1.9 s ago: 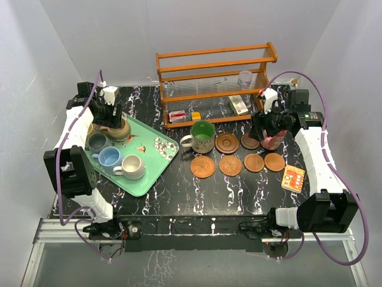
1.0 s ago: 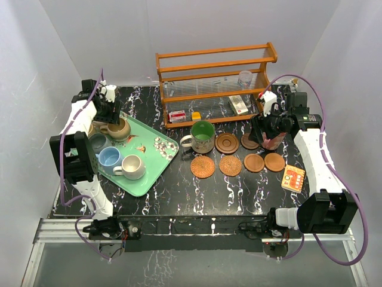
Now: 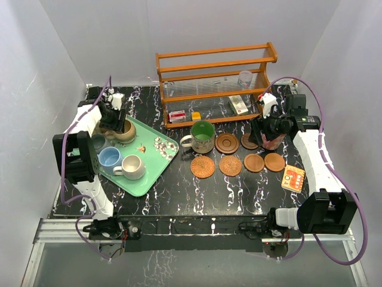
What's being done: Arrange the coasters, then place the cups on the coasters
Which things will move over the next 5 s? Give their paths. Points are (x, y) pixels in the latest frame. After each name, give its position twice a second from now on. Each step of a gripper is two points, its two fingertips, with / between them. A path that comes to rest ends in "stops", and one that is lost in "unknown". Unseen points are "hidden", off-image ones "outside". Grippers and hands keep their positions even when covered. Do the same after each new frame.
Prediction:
tan ceramic mug: (124, 132) (131, 134) (133, 135) (134, 134) (140, 126) (156, 108) (182, 100) (208, 102) (221, 105) (223, 108) (224, 109)
robot's left gripper: (114, 130)/(124, 132) (121, 129)/(133, 133) (126, 129)/(133, 132) (128, 129)/(132, 131) (127, 124)/(129, 125) (142, 100)/(144, 101) (179, 90)/(181, 91) (206, 90)/(207, 91) (205, 92)/(207, 93) (209, 97)/(211, 98) (211, 98)/(213, 99)
robot's right gripper: (249, 139)/(262, 131) (249, 139)/(262, 131) (250, 140)/(263, 132) (250, 140)/(263, 132) (250, 139)/(263, 131) (237, 112)/(250, 103) (218, 94)/(231, 84) (220, 96)/(234, 89) (222, 100)/(236, 95) (228, 104)/(239, 103) (229, 104)/(239, 103)

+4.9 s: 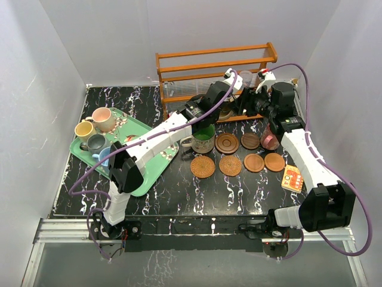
tan ceramic mug: (224, 109) (223, 109) (223, 110) (227, 113) (230, 115) (248, 125) (249, 132) (247, 145) stops
robot's left gripper: (211, 97)/(213, 99) (212, 98)/(214, 99) (211, 97)/(213, 99) (214, 100)/(216, 102) (225, 103)/(228, 105) (242, 108)/(245, 112) (232, 108)/(236, 112) (219, 107)/(224, 112) (218, 109)/(222, 113) stops
robot's right gripper: (229, 104)/(239, 103) (228, 104)/(236, 103) (227, 102)/(234, 101) (229, 105)/(235, 104) (239, 106)/(245, 105) (258, 119)/(260, 119) (260, 122)/(262, 122) (255, 133)/(256, 132) (252, 138)/(254, 138) (252, 136)/(258, 134) (254, 139)/(261, 137)

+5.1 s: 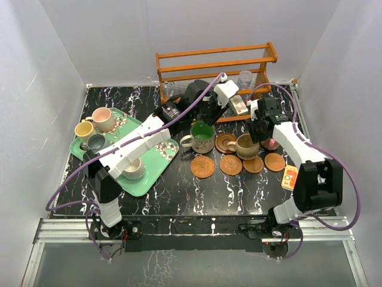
tan ceramic mug: (246, 147) (247, 147) (247, 147) (246, 146) (252, 146) (274, 157) (284, 162) (284, 161) (285, 160) (283, 159) (282, 157)
robot's left gripper: (217, 110)/(221, 115) (216, 111)/(221, 116) (216, 110)/(221, 116) (216, 110)/(220, 115) (214, 110)/(219, 116) (206, 106)/(214, 115) (201, 103)/(210, 112) (196, 103)/(209, 116) (187, 96)/(203, 111) (183, 96)/(200, 110) (183, 95)/(199, 109)
robot's right gripper: (254, 141)/(261, 138) (255, 140)/(259, 139) (256, 141)/(259, 140) (256, 139)/(258, 138) (255, 135)/(258, 133) (280, 147)/(282, 145) (290, 151)/(291, 149) (287, 147)/(288, 145) (287, 148)/(287, 146) stops

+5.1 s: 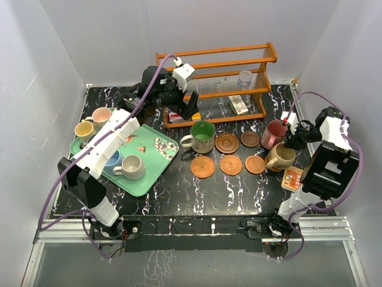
robot's left gripper: (182, 96)/(198, 110) (180, 95)/(196, 108) (178, 94)/(194, 107) (177, 95)/(193, 107) (175, 94)/(192, 106) (174, 94)/(190, 105) (173, 93)/(189, 105) (172, 93)/(188, 104) stops

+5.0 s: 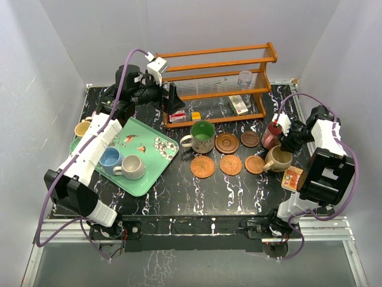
robot's left gripper: (169, 93)/(185, 104) (167, 92)/(183, 103) (166, 93)/(182, 103) (165, 94)/(181, 103) (164, 93)/(180, 103) (160, 94)/(177, 104) (134, 102)/(155, 111) (118, 127)/(136, 135) (123, 152)/(131, 162) (131, 156)/(133, 161) (135, 159)/(135, 160)
robot's right gripper: (281, 149)/(283, 145) (281, 147)/(286, 139) (271, 146)/(277, 138) (266, 146)/(272, 139) (262, 146)/(269, 140) (263, 143)/(270, 138) (245, 132)/(252, 126) (238, 132)/(245, 125) (238, 137)/(246, 130) stops

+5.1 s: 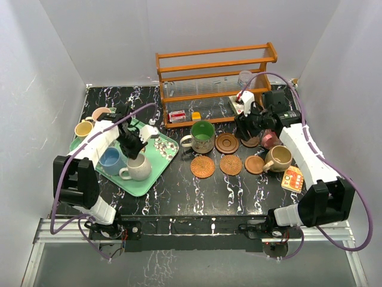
white speckled mug: (137, 167) (168, 124) (192, 101) (210, 91) (221, 98) (228, 104) (230, 103) (234, 107) (238, 113) (242, 121) (249, 128)
robot's left gripper: (135, 157)/(136, 158) (162, 110)/(163, 111) (186, 91)/(187, 92) (197, 85)/(199, 86) (214, 93)/(215, 94) (215, 93)/(216, 94) (220, 93)/(221, 94) (225, 97)/(226, 98) (234, 106)/(235, 106) (242, 107)/(244, 107) (235, 107)/(237, 108)
robot's right gripper: (235, 135)/(242, 128) (211, 107)/(219, 98) (207, 96)/(216, 90) (217, 92)/(228, 88) (223, 89)/(236, 85) (230, 95)/(242, 93) (236, 94)/(244, 93) (240, 98)/(246, 97) (247, 107)/(252, 106) (253, 115)/(257, 114) (260, 122)/(263, 121)

